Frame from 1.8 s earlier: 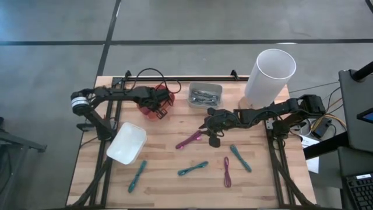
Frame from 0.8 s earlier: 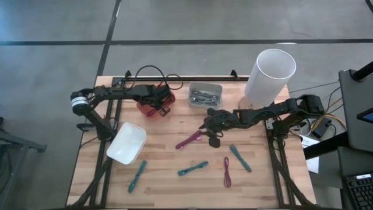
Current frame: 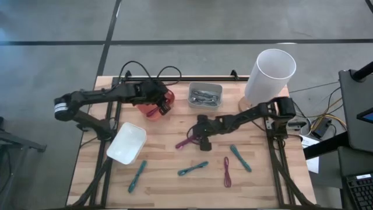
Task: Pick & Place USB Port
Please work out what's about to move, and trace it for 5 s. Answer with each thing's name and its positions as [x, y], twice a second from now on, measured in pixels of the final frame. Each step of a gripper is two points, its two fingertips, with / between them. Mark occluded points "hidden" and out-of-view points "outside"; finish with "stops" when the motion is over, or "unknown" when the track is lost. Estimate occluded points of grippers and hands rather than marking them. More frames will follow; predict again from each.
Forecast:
purple coiled USB cable: [189, 139] [187, 139] [184, 136] [184, 136] [184, 136] [183, 135] [183, 135] [180, 131] [173, 117] [162, 101] [158, 99]
robot's left gripper: [164, 96]/[166, 98] [170, 109]/[171, 112] [177, 124]/[178, 127] [182, 131]/[182, 137] [182, 133]/[182, 137] [182, 135]/[182, 136] [181, 135]/[181, 135] [181, 135]/[181, 135] [174, 117]/[174, 117] [158, 98]/[158, 98] [154, 99]/[154, 99]
robot's right gripper: [194, 139]/[194, 133] [193, 139]/[193, 135] [190, 136]/[190, 136] [189, 136]/[189, 136] [189, 136]/[189, 135] [188, 136]/[188, 135] [188, 136]/[188, 134] [188, 134]/[188, 129] stops

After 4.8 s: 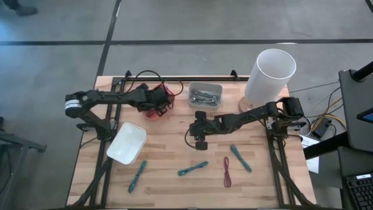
purple coiled USB cable: [158, 98] [158, 101] [158, 103] [158, 105] stops
maroon coiled USB cable: [227, 173] [227, 173] [227, 173] [227, 173] [227, 173] [227, 173] [227, 172] [228, 172] [221, 166] [202, 150] [188, 133]
robot's left gripper: [155, 98]/[155, 98] [156, 103]/[156, 103] [155, 104]/[156, 104] [159, 98]/[161, 101] [161, 96]/[164, 98] [161, 96]/[163, 99] [161, 96]/[163, 99] [161, 96]/[163, 99] [163, 97]/[165, 100] [173, 101]/[175, 104] [167, 102]/[168, 105]
robot's right gripper: [190, 134]/[190, 129] [190, 134]/[190, 129] [190, 134]/[191, 130] [198, 138]/[199, 133] [212, 147]/[214, 143] [221, 157]/[224, 154] [228, 166]/[231, 163] [224, 169]/[228, 167] [222, 169]/[223, 168] [202, 154]/[202, 154] [187, 127]/[187, 126]

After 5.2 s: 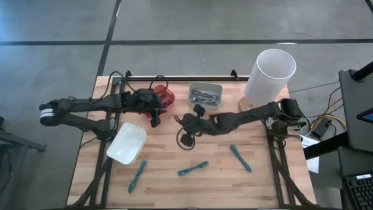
maroon coiled USB cable: [184, 125] [173, 111] [172, 110] [171, 110] [171, 110] [169, 109] [158, 102] [152, 102] stops
robot's left gripper: [166, 107]/[167, 110] [173, 114]/[173, 117] [173, 112]/[174, 115] [174, 113]/[174, 114] [174, 113]/[174, 114] [171, 113]/[171, 113] [158, 98]/[159, 99] [152, 101]/[152, 101] [154, 108]/[155, 108] [154, 108]/[155, 110] [156, 102]/[158, 105]
robot's right gripper: [182, 123]/[182, 123] [173, 112]/[173, 111] [172, 111]/[172, 110] [171, 111]/[171, 111] [172, 113]/[172, 112] [176, 117]/[178, 112] [183, 121]/[186, 115] [182, 123]/[185, 117] [182, 126]/[185, 120] stops

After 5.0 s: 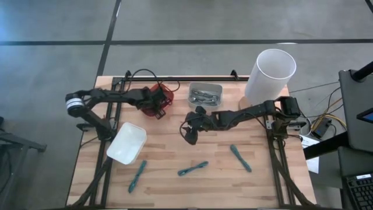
teal coiled USB cable: [137, 177] [137, 177] [137, 177] [137, 177] [137, 177] [137, 177] [137, 177] [136, 176] [135, 175] [138, 173] [143, 155]
robot's left gripper: [156, 102]/[158, 105] [160, 103]/[162, 106] [165, 118]/[167, 121] [167, 135]/[168, 138] [159, 151]/[161, 154] [147, 164]/[149, 167] [140, 164]/[142, 166] [140, 166]/[142, 169] [140, 166]/[142, 169] [145, 167]/[146, 167] [147, 145]/[148, 145]
robot's right gripper: [183, 128]/[185, 122] [183, 140]/[185, 134] [184, 143]/[185, 137] [184, 143]/[185, 137] [184, 143]/[185, 137] [185, 143]/[185, 137] [185, 143]/[185, 137] [185, 143]/[185, 137] [185, 143]/[186, 137] [186, 144]/[187, 138] [188, 145]/[189, 138]

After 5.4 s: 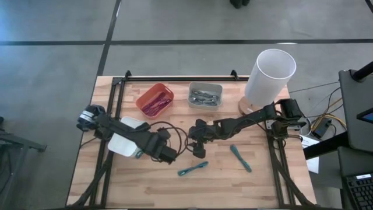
teal coiled USB cable: [147, 147] [145, 135] [128, 139] [130, 146] [134, 147] stops
teal coiled USB cable: [193, 169] [193, 169] [193, 169] [193, 169] [193, 169] [193, 169] [193, 169] [193, 169] [192, 169] [189, 164] [183, 151]
robot's left gripper: [155, 140]/[155, 140] [153, 128]/[153, 128] [136, 131]/[136, 131] [139, 139]/[139, 139] [137, 138]/[139, 140] [144, 126]/[146, 129] [165, 129]/[166, 132] [173, 138]/[173, 142] [173, 138]/[174, 142] [174, 141]/[174, 144] [175, 142]/[176, 147]
robot's right gripper: [188, 145]/[189, 138] [188, 145]/[189, 138] [189, 148]/[190, 142] [189, 149]/[190, 142] [189, 150]/[189, 143] [198, 163]/[196, 157] [205, 169]/[202, 162] [205, 166]/[203, 160] [205, 164]/[204, 162] [199, 162]/[199, 161] [191, 144]/[191, 143]

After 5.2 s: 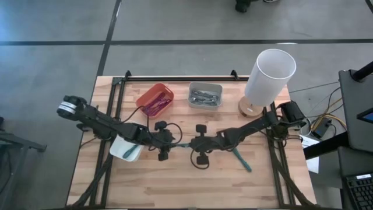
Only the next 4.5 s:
teal coiled USB cable: [180, 145] [179, 145] [177, 145] [171, 141] [160, 128] [143, 128] [136, 134] [132, 139] [130, 140] [129, 141]
robot's left gripper: [175, 139]/[176, 146] [175, 144]/[175, 150] [175, 146]/[175, 147] [170, 146]/[170, 146] [160, 130]/[160, 131] [143, 127]/[144, 127] [138, 134]/[138, 135] [135, 136]/[135, 136] [125, 143]/[125, 144] [128, 146]/[129, 146]

